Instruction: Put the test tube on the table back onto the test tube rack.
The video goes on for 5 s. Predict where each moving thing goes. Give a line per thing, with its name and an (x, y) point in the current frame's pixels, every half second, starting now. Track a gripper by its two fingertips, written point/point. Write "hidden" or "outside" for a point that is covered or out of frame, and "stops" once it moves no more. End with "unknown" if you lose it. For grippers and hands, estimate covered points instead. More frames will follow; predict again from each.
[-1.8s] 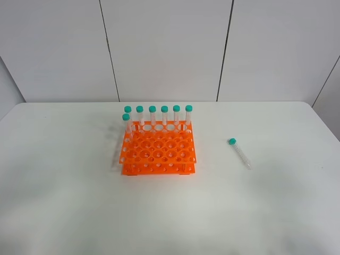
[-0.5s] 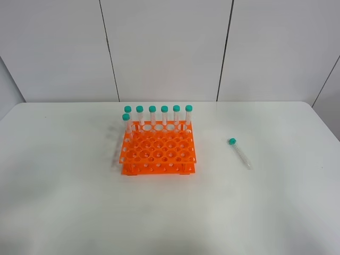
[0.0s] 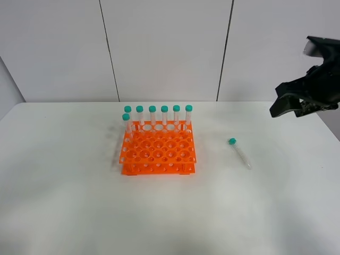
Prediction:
clear test tube with green cap: (240, 153) (240, 153) (240, 153) (240, 153) (240, 153) (241, 153) (241, 153) (237, 144) (213, 99) (190, 54) (178, 34)
right gripper: (272, 114)/(297, 114) (254, 142)/(276, 139) (241, 162)/(260, 158) (239, 162)/(259, 158) (241, 166)/(259, 162) (243, 166)/(256, 163) (244, 166)/(254, 164) (241, 158)/(247, 157) (216, 119)/(224, 116) (192, 80)/(200, 76) (178, 63)/(188, 57)

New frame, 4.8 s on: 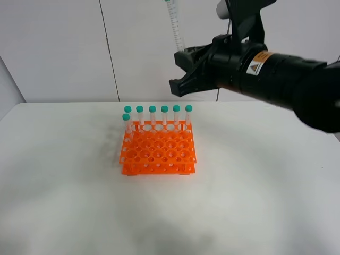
clear test tube with green cap: (176, 28) (181, 44) (186, 60) (190, 73) (190, 74) (190, 75) (189, 76) (189, 77) (189, 79) (190, 79) (192, 78)
left gripper: outside outside outside outside outside outside (178, 45)/(158, 43) (196, 51)/(175, 49) (214, 57)/(191, 54) (209, 55)/(194, 53) (206, 53)/(196, 52)
right gripper: (177, 57)/(186, 52) (181, 71)/(190, 66) (185, 86)/(194, 81) (188, 98)/(198, 93) (188, 98)/(197, 93) (188, 99)/(197, 94) (187, 100)/(197, 95) (187, 102)/(197, 97) (187, 104)/(198, 99) (187, 103)/(198, 99) (184, 104)/(198, 97)

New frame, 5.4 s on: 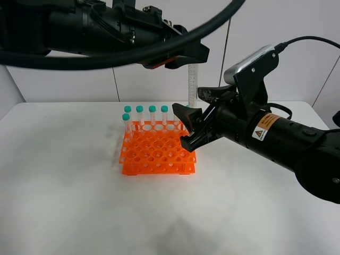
clear test tube with green cap: (193, 79) (193, 79) (193, 79) (193, 79) (193, 79) (193, 80) (193, 80) (194, 83) (196, 86) stops
left gripper: (207, 55)/(197, 53) (207, 55)/(197, 53) (207, 55)/(197, 53) (207, 55)/(197, 53) (207, 55)/(197, 53) (208, 55)/(198, 54) (208, 55)/(198, 54) (209, 59)/(199, 57) (211, 62)/(200, 60) stops
right gripper: (174, 107)/(200, 92) (175, 122)/(214, 99) (181, 157)/(214, 129) (221, 146)/(237, 133) (263, 139)/(270, 131) (274, 140)/(280, 128) (285, 129)/(293, 114) (318, 105)/(327, 99) outside outside outside

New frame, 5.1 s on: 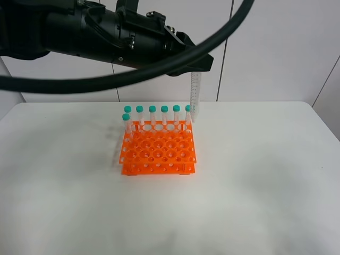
clear test tube with green cap: (196, 88) (196, 88) (196, 88) (179, 90) (140, 94) (136, 99) (137, 109) (138, 115) (139, 119) (140, 123) (141, 125)
left gripper: (211, 64)/(201, 62) (211, 64)/(201, 62) (211, 63)/(201, 62) (195, 72)/(186, 70) (156, 78)/(147, 76) (151, 83)/(143, 82) (152, 95)/(144, 93) (152, 102)/(144, 100) (154, 108)/(145, 106) (155, 112)/(146, 109) (156, 114)/(148, 112)

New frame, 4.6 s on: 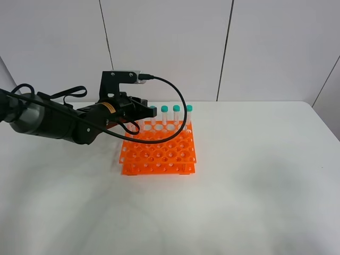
clear test tube with green cap: (140, 123) (142, 125) (143, 127) (141, 128) (139, 129) stops
left gripper: (155, 112)/(147, 110) (157, 114)/(148, 112) (158, 117)/(149, 114) (156, 118)/(147, 116) (152, 119)/(145, 117) (153, 122)/(145, 118) (153, 125)/(145, 120) (152, 124)/(144, 118) (151, 118)/(143, 112) (137, 97)/(131, 91) (94, 73)/(87, 73)

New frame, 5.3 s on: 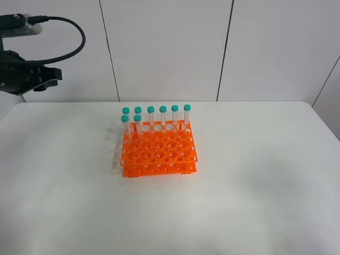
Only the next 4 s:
left gripper: (61, 74)/(54, 82) (38, 96)/(29, 98) outside outside outside outside outside outside outside

